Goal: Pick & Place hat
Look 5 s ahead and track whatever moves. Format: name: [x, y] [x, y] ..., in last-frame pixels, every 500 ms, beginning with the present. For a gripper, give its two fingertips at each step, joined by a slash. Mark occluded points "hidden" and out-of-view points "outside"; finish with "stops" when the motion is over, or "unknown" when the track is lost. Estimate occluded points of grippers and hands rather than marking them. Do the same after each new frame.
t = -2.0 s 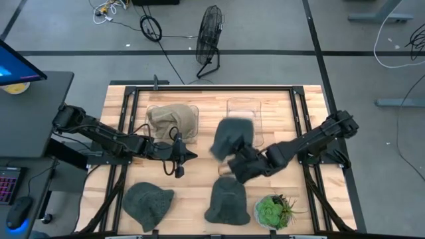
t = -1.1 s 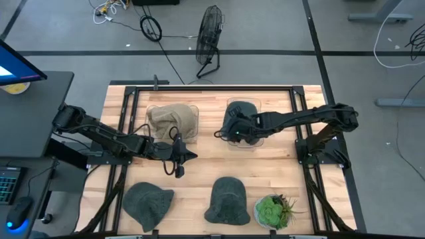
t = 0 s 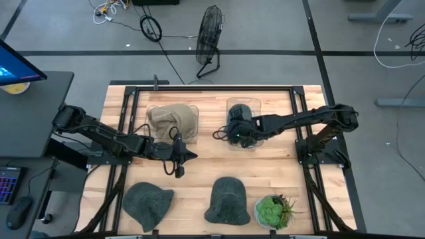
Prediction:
dark green cap: [242, 124] [242, 124] [243, 123] [247, 122] [248, 123] [244, 129] [243, 134] stops
clear plastic container: [244, 123] [244, 123] [245, 123] [249, 123] [250, 123] [246, 130] [245, 136] stops
robot's right gripper: [233, 128]/[231, 120] [230, 134]/[228, 126] [233, 131]/[231, 124] [242, 130]/[242, 129] [241, 131]/[240, 127] [238, 146]/[235, 136] [234, 172]/[232, 163] [231, 204]/[228, 194] [225, 199]/[222, 189] [225, 204]/[222, 194] [228, 202]/[225, 193]

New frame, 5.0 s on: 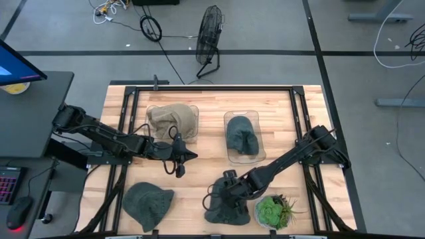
dark green cap: [228, 202] [232, 187] [246, 140] [249, 125] [244, 134] [248, 135] [247, 135] [246, 135] [239, 134] [236, 133] [235, 131]
clear plastic container: [244, 137] [244, 136] [244, 135] [245, 135] [244, 136] [247, 135] [247, 135] [247, 135] [239, 133] [237, 132] [236, 131]
robot's right gripper: [228, 202]/[225, 193] [229, 188]/[228, 186] [245, 138]/[245, 137] [247, 125]/[247, 125] [240, 133]/[240, 133] [243, 129]/[243, 127] [250, 131]/[250, 123] [266, 139]/[267, 135] [253, 139]/[253, 139] [245, 142]/[245, 142] [247, 142]/[247, 141]

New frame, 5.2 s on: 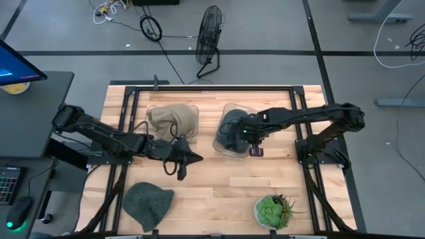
dark green cap: [147, 206] [147, 206] [147, 206] [147, 206] [149, 206] [159, 207] [171, 198] [186, 181] [205, 163] [230, 142] [237, 132]
robot's left gripper: [202, 158]/[202, 159] [179, 175]/[179, 175] [159, 191]/[160, 193] [146, 199]/[150, 207] [147, 200]/[151, 206] [153, 201]/[153, 202] [165, 198]/[166, 199] [173, 190]/[173, 191] [202, 154]/[202, 155] [233, 133]/[233, 133] [240, 132]/[240, 132]
robot's right gripper: [249, 141]/[249, 140] [234, 166]/[234, 166] [221, 171]/[220, 169] [217, 170]/[215, 167] [216, 176]/[214, 167] [216, 177]/[212, 166] [216, 177]/[213, 166] [217, 176]/[213, 166] [241, 153]/[241, 142] [259, 142]/[260, 132] [258, 143]/[260, 132]

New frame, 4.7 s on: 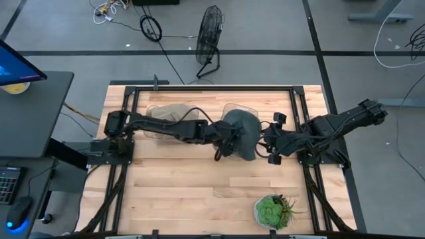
dark green cap: [240, 133] [234, 131] [234, 131] [234, 131] [234, 131] [237, 131] [237, 131] [236, 130] [235, 129] stops
robot's left gripper: [242, 133]/[242, 133] [238, 126]/[238, 126] [234, 127]/[232, 129] [226, 123]/[226, 128] [207, 136]/[207, 136] [215, 141]/[215, 141] [218, 144]/[218, 144] [228, 139]/[228, 139] [229, 133]/[229, 133] [229, 138]/[229, 139] [226, 133]/[226, 133]
robot's right gripper: [258, 143]/[260, 132] [258, 143]/[260, 133] [250, 147]/[252, 138] [249, 142]/[253, 134] [251, 141]/[252, 140] [249, 142]/[249, 142] [261, 139]/[261, 139] [253, 143]/[253, 143] [246, 142]/[246, 142] [238, 145]/[238, 145] [241, 140]/[241, 140]

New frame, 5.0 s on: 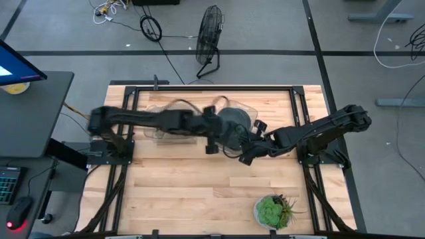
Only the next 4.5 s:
robot's left gripper: [226, 133]/[226, 133] [211, 113]/[211, 113] [212, 112]/[212, 112] [207, 115]/[207, 115] [178, 113]/[178, 113] [169, 128]/[169, 128] [159, 128]/[159, 128] [164, 136]/[164, 136] stops
robot's right gripper: [241, 140]/[241, 140] [233, 123]/[233, 123] [236, 133]/[236, 133] [239, 131]/[239, 131] [253, 132]/[253, 132] [266, 135]/[266, 135] [273, 134]/[273, 133] [270, 135]/[270, 135] [267, 139]/[267, 139] [267, 139]/[267, 139]

